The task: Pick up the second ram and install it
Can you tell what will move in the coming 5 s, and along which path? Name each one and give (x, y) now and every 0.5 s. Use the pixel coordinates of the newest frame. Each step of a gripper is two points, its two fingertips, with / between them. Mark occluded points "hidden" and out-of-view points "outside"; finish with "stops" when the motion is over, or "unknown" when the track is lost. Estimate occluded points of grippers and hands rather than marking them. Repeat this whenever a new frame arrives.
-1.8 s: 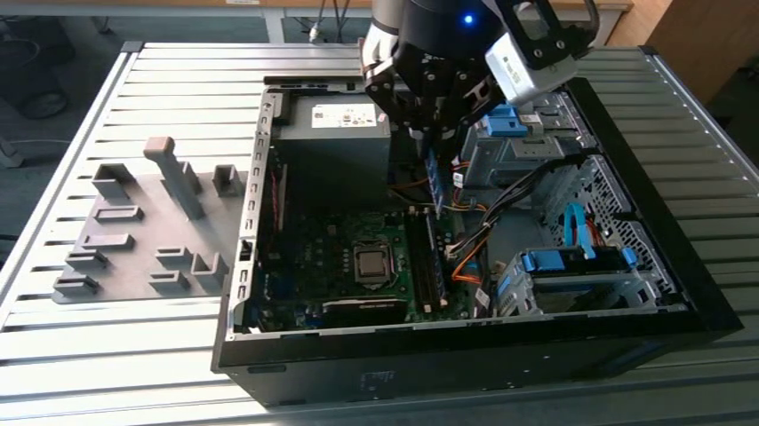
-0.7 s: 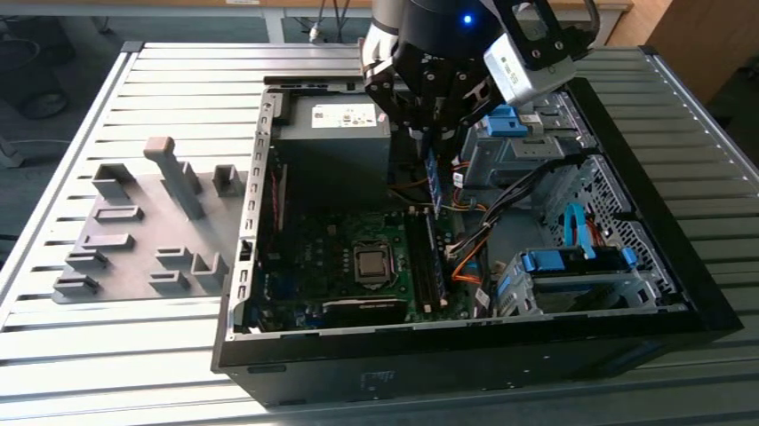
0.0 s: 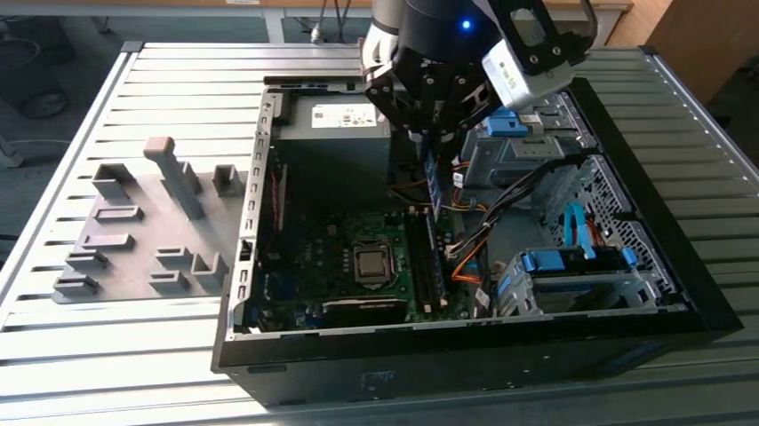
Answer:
blue RAM stick: (431, 169) (432, 176) (432, 182) (432, 187) (431, 193) (430, 198) (431, 203) (431, 208) (431, 212) (431, 217) (430, 221)
gripper: (424, 174)/(421, 174) (427, 178)/(423, 178) (428, 182)/(425, 182) (428, 187)/(424, 187) (427, 192)/(423, 192) (426, 197)/(422, 197) (426, 202)/(422, 202) (426, 206)/(423, 206) (426, 210)/(423, 210) (426, 215)/(423, 215) (425, 219)/(421, 219)

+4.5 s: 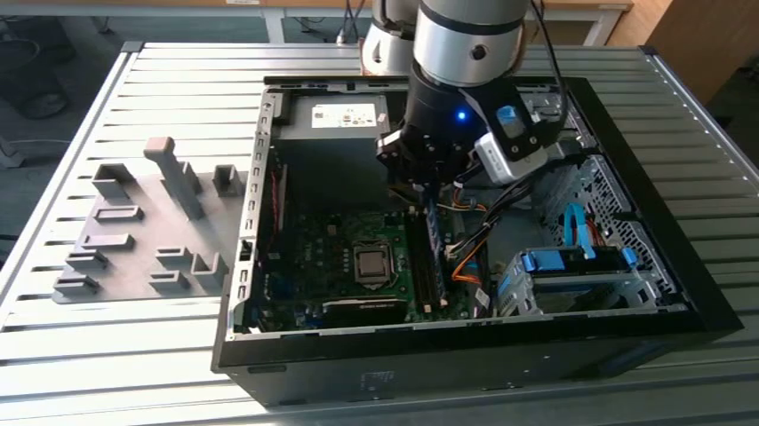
blue RAM stick: (431, 217) (430, 221) (429, 225) (428, 228) (428, 230) (428, 231) (428, 231) (428, 233) stops
gripper: (426, 215)/(423, 215) (425, 219)/(421, 219) (424, 223)/(420, 224) (423, 228)/(420, 228) (423, 229)/(419, 230) (423, 230)/(419, 230) (423, 230)/(419, 230) (422, 233)/(419, 233) stops

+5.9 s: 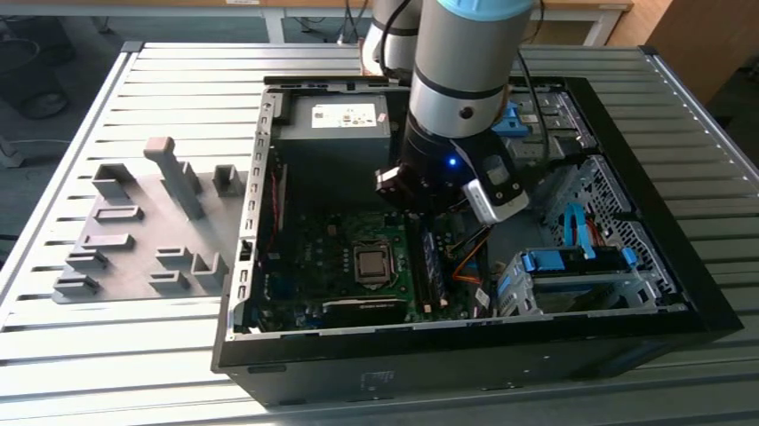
blue RAM stick: (427, 239) (427, 242) (427, 245) (426, 247) (426, 248) (426, 248) (426, 249) (425, 250) stops
gripper: (422, 239)/(418, 239) (421, 244)/(418, 244) (421, 248)/(418, 248) (419, 251)/(416, 251) (419, 251)/(416, 251) (419, 252)/(416, 252) stops

